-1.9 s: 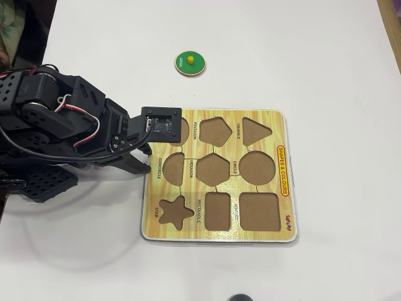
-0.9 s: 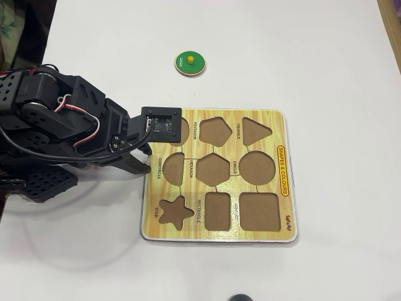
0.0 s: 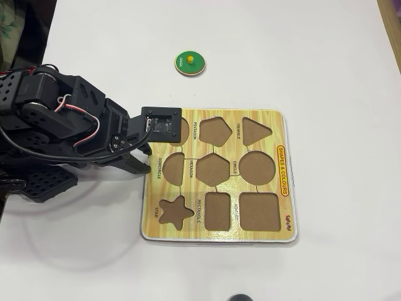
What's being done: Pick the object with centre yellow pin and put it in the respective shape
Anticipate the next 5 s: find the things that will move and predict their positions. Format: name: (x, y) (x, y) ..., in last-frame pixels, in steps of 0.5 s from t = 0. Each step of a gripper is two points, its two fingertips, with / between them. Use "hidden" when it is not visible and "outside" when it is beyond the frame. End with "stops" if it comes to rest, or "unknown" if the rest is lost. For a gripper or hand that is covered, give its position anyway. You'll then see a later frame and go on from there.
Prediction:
black robot gripper: (151, 154)/(150, 171) (151, 154)/(150, 171) (154, 132)/(156, 148) (159, 95)/(165, 110) (160, 65)/(170, 77) (163, 56)/(174, 67) (162, 61)/(173, 70) (173, 63)/(184, 74) (186, 64)/(197, 77) (196, 57)/(207, 70) (202, 49)/(213, 58)

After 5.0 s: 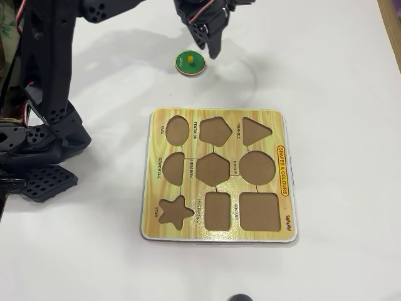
green round puzzle piece with yellow pin: (190, 63) (190, 63) (190, 63) (191, 65) (190, 65) (189, 65) (189, 65) (188, 66) (185, 68) stops
black robot gripper: (202, 49)/(213, 58) (191, 45)/(202, 53) (187, 53)/(198, 63) (192, 57)/(203, 66) (192, 57)/(201, 65) (191, 57)/(197, 63) (191, 57)/(200, 65) (187, 56)/(198, 64) (183, 58)/(193, 66) stops

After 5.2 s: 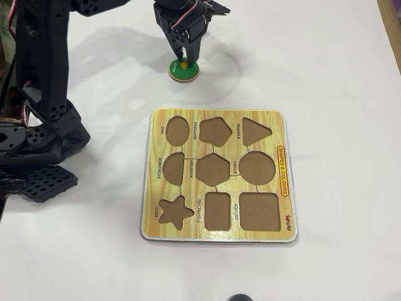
black robot gripper: (180, 59)/(190, 67) (181, 60)/(184, 62) (172, 63)/(179, 68) (167, 64)/(181, 75) (168, 65)/(184, 77) (172, 68)/(188, 80) (173, 68)/(189, 81) (177, 65)/(193, 78) (182, 61)/(198, 74) (180, 60)/(196, 71) (178, 61)/(194, 73)

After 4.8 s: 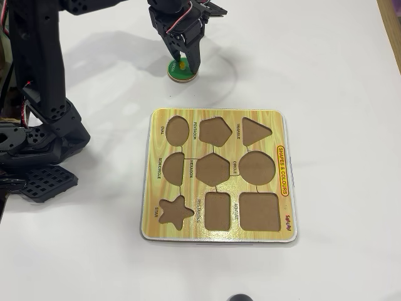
green round puzzle piece with yellow pin: (182, 70) (182, 70) (182, 70) (181, 68) (179, 65) (195, 76) (222, 108) (243, 144) (257, 156) (261, 161) (260, 163)
black robot gripper: (178, 61)/(194, 73) (178, 61)/(194, 73) (176, 63)/(192, 74) (175, 62)/(189, 72) (174, 60)/(183, 66) (192, 72)/(196, 77) (220, 106)/(222, 112) (242, 142)/(242, 150) (255, 153)/(255, 161) (259, 158)/(260, 166) (259, 161)/(260, 169)

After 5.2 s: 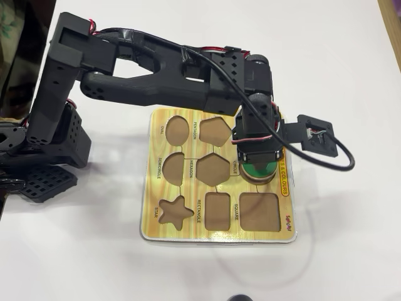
black robot gripper: (259, 162)/(259, 170) (259, 159)/(260, 167) (259, 165)/(260, 173) (259, 166)/(260, 174) (259, 165)/(260, 179) (259, 165)/(261, 185) (246, 153)/(247, 173) (224, 134)/(227, 155) (205, 125)/(209, 145) (185, 117)/(190, 139) (176, 99)/(180, 124)

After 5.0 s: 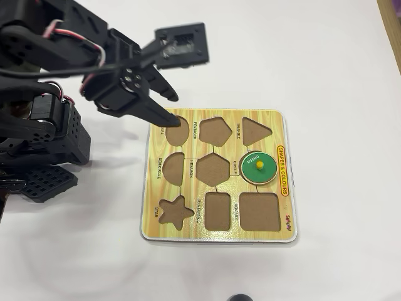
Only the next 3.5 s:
black robot gripper: (176, 99)/(180, 124) (167, 99)/(169, 125) (159, 118)/(159, 143) (152, 149)/(151, 172) (151, 157)/(149, 165) stops

